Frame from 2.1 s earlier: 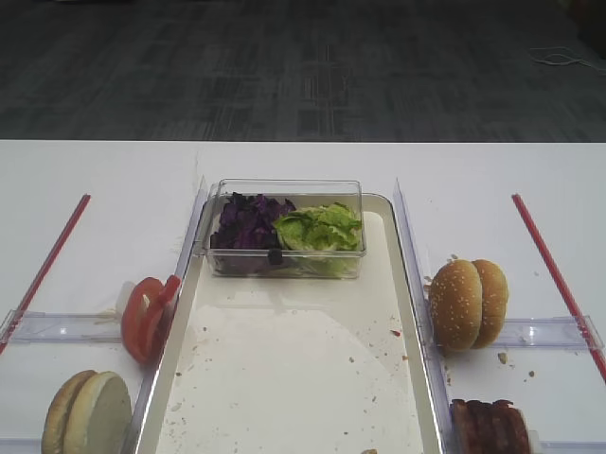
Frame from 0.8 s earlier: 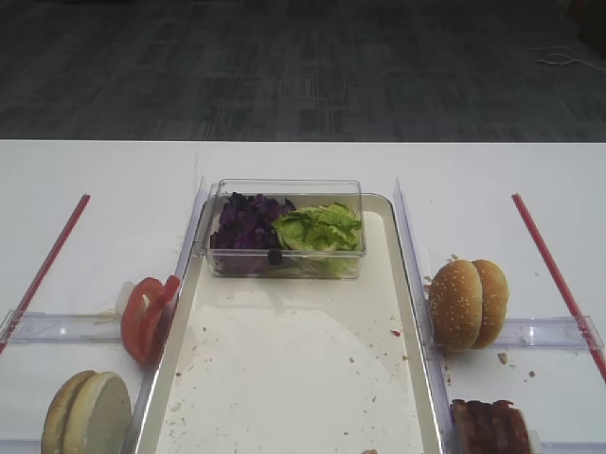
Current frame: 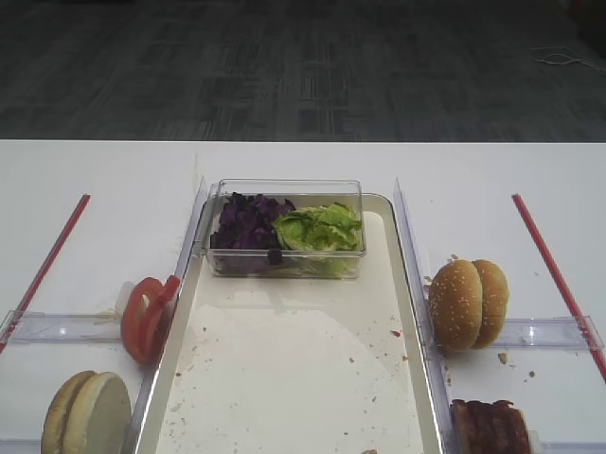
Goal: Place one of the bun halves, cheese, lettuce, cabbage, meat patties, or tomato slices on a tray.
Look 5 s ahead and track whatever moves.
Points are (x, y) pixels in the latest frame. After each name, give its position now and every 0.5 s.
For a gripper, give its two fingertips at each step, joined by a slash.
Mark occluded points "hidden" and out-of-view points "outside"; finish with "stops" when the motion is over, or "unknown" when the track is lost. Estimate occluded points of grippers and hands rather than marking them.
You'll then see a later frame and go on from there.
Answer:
black robot gripper: outside outside outside outside outside (96, 446)/(50, 452) (139, 446)/(97, 451) (159, 437)/(120, 444) (149, 432)/(109, 435) (120, 427)/(93, 431) (111, 412)/(89, 416)

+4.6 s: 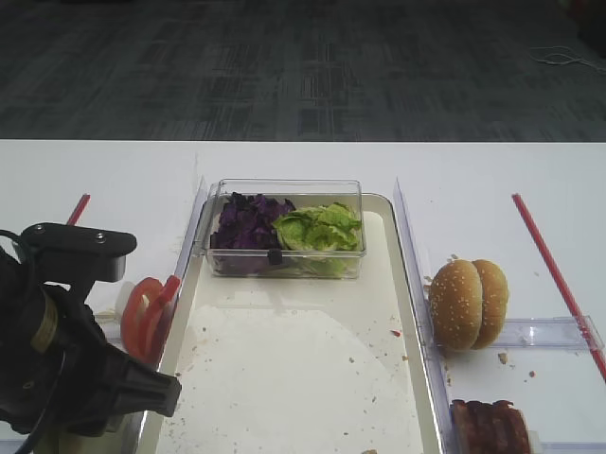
plain bottom bun half: (98, 419) (100, 416) (103, 412) (121, 353) (74, 313) (136, 300) (291, 260) (297, 300) (284, 342) (280, 357) (287, 371)
black robot gripper: (113, 426)/(89, 430) (110, 409)/(89, 412) (108, 393)/(89, 393) (120, 331)/(101, 329) (73, 296)/(55, 291) (134, 283)/(116, 279) (284, 243)/(269, 238) (292, 284)/(276, 281) (281, 325)/(265, 323) (277, 334)/(250, 335) (284, 337)/(237, 342)

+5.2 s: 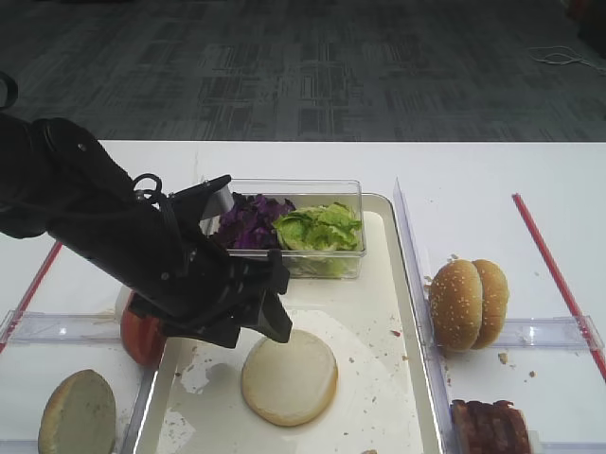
black robot gripper: (286, 338)/(232, 344) (291, 306)/(233, 314) (291, 262)/(233, 270) (244, 237)/(193, 244) (147, 263)/(101, 264) (45, 276)/(18, 272) outside outside outside outside outside

